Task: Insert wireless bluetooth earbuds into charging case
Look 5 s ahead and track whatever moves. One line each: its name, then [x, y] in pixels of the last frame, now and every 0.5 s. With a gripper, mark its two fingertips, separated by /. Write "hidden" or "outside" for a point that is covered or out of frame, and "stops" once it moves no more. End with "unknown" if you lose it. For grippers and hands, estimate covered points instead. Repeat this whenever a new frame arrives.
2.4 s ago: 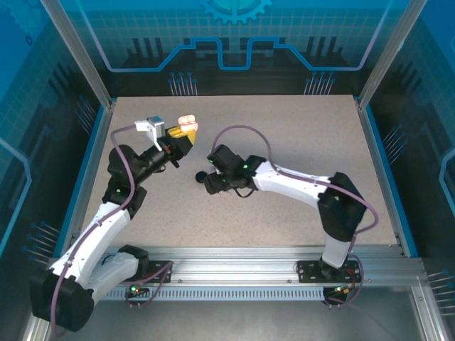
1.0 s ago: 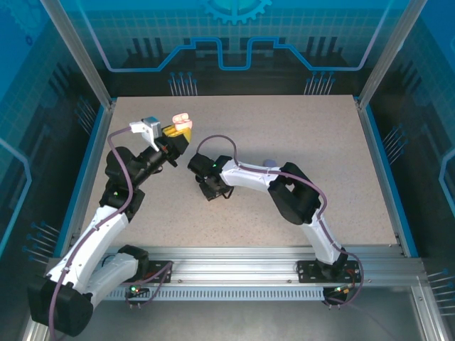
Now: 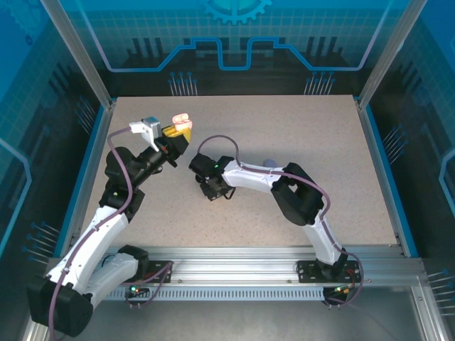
pink charging case: [182, 121] [185, 126] [204, 138] [226, 146] [229, 138] [230, 138] [230, 138] [230, 138] [231, 138] [230, 138] [221, 139]
pink earbud: [220, 195] hidden hidden hidden hidden hidden hidden hidden hidden [227, 140] [219, 142]
robot's left gripper: [183, 125]/[186, 127] [185, 129]/[189, 132] [206, 141]/[209, 145] [228, 147]/[231, 151] [230, 138]/[233, 142] [230, 138]/[234, 143] [231, 138]/[234, 143] [231, 139]/[235, 143] [231, 139]/[235, 144] [230, 138]/[234, 142] [222, 140]/[226, 145]
robot's right gripper: [214, 191]/[218, 189] [217, 165]/[221, 164] [245, 128]/[249, 128] [243, 122]/[248, 122] [233, 130]/[237, 129] [230, 127]/[234, 126] [228, 129]/[232, 128] [230, 131]/[235, 130] [229, 134]/[234, 133] [227, 124]/[244, 121] [257, 124]/[275, 125]

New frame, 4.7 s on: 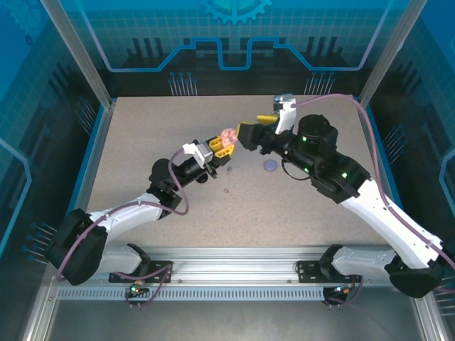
pink charging case: [229, 137] [216, 140] [205, 138] [196, 136] [196, 136] [196, 136] [196, 136] [196, 136] [196, 136] [200, 138] [208, 141]
pink earbud: [227, 140] [214, 143] [204, 142] [194, 139] [194, 140] [194, 140] [194, 140] [194, 140] [195, 140] [198, 142] [206, 144]
robot's left gripper: [229, 138]/[233, 142] [215, 142]/[220, 146] [201, 139]/[205, 143] [195, 137]/[200, 141] [195, 137]/[200, 141] [195, 137]/[200, 141] [195, 137]/[200, 141] [195, 137]/[200, 141] [195, 137]/[200, 141] [199, 139]/[203, 143] [208, 142]/[212, 146]
robot's right gripper: [242, 118]/[260, 116] [255, 140]/[273, 142] [231, 173]/[247, 171] [220, 187]/[230, 182] [221, 190]/[229, 186] [222, 190]/[228, 186] [223, 190]/[229, 187] [225, 189]/[228, 187] [231, 185]/[234, 184] [236, 160]/[239, 159] [245, 128]/[249, 128]

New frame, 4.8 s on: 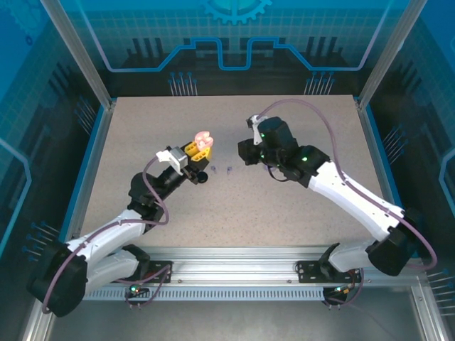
pink charging case: [203, 140] [216, 142] [218, 141] [220, 140] [222, 139] [222, 139] [223, 140] [223, 140] [223, 146] [226, 151] [227, 152]
pink earbud: [201, 143] [214, 145] [216, 144] [218, 143] [220, 142] [220, 142] [221, 143] [221, 143] [221, 149] [223, 153] hidden
robot's left gripper: [203, 141]/[208, 145] [216, 143]/[220, 147] [222, 140]/[226, 144] [223, 139]/[226, 144] [223, 140]/[227, 144] [224, 141]/[227, 145] [224, 141]/[228, 146] [224, 141]/[227, 145] [223, 147]/[226, 151] [225, 152]/[228, 157] [227, 154]/[230, 158]
robot's right gripper: [242, 142]/[246, 142] [244, 118]/[248, 118] [231, 122]/[234, 122] [227, 124]/[230, 124] [225, 127]/[229, 127] [226, 129]/[229, 129] [228, 132]/[231, 132] [227, 133]/[240, 134] [228, 112]/[246, 112] [224, 116]/[242, 116] [223, 127]/[231, 127]

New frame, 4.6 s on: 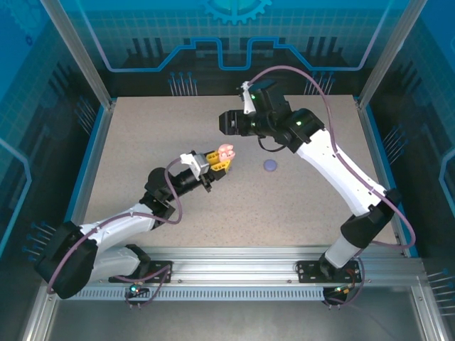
pink charging case: [226, 152] [227, 152] [227, 153] [225, 157] [216, 168] [209, 153] hidden hidden hidden [205, 162] [205, 162]
robot's left gripper: [226, 153]/[229, 158] [227, 151]/[230, 156] [229, 152]/[233, 157] [223, 156]/[227, 159] [215, 170]/[219, 171] [205, 154]/[209, 154] [207, 151]/[210, 150] [206, 156]/[209, 154] [205, 160]/[208, 158] [199, 161]/[207, 159] [191, 140]/[202, 138]
robot's right gripper: [223, 118]/[240, 119] [223, 128]/[230, 128] [230, 139]/[235, 139] [257, 140]/[272, 143] [248, 163]/[265, 167] [243, 169]/[260, 171] [249, 167]/[267, 170] [250, 168]/[268, 170] [251, 166]/[271, 169] [254, 160]/[277, 163] [255, 157]/[279, 160]

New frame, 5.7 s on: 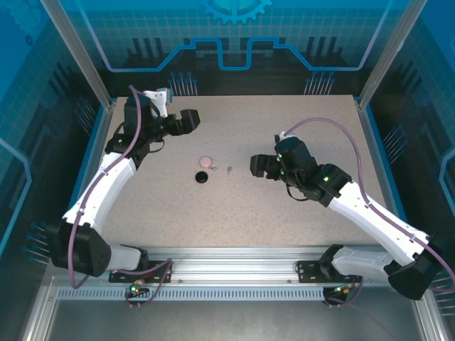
robot's left gripper: [174, 115]/[196, 114] [166, 109]/[188, 106] [161, 109]/[183, 108] [162, 114]/[184, 113] [173, 118]/[192, 120] [183, 124]/[202, 127] [186, 125]/[204, 129] [186, 126]/[205, 130] [188, 126]/[206, 131] [190, 127]/[208, 132] [206, 149]/[224, 154]
robot's right gripper: [257, 156]/[281, 160] [257, 156]/[282, 160] [260, 157]/[283, 161] [259, 152]/[281, 156] [261, 157]/[281, 157] [260, 162]/[278, 160] [261, 162]/[278, 160] [262, 167]/[278, 164] [262, 167]/[278, 164] [263, 166]/[274, 165] [264, 169]/[274, 169]

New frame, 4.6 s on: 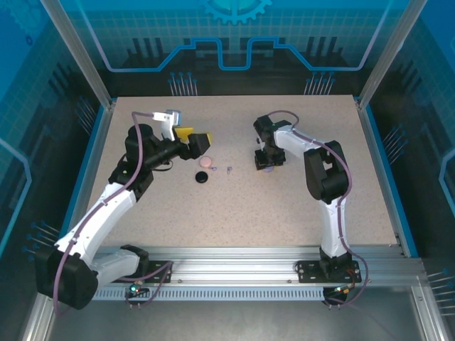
robot's left gripper: [192, 129]/[210, 134] [207, 153]/[225, 158] [210, 165]/[227, 171] [215, 163]/[230, 169] [223, 156]/[234, 162] [228, 151]/[238, 156] [231, 147]/[239, 152] [233, 146]/[238, 150] [235, 145]/[238, 147] [236, 145]/[238, 146] [232, 146]/[233, 147]
robot's right gripper: [263, 166]/[274, 165] [263, 169]/[273, 168] [256, 164]/[266, 167] [251, 148]/[260, 155] [247, 139]/[253, 148] [240, 139]/[246, 148] [237, 138]/[243, 147] [236, 138]/[242, 148] [235, 138]/[241, 148] [233, 131]/[245, 148] [259, 124]/[275, 137]

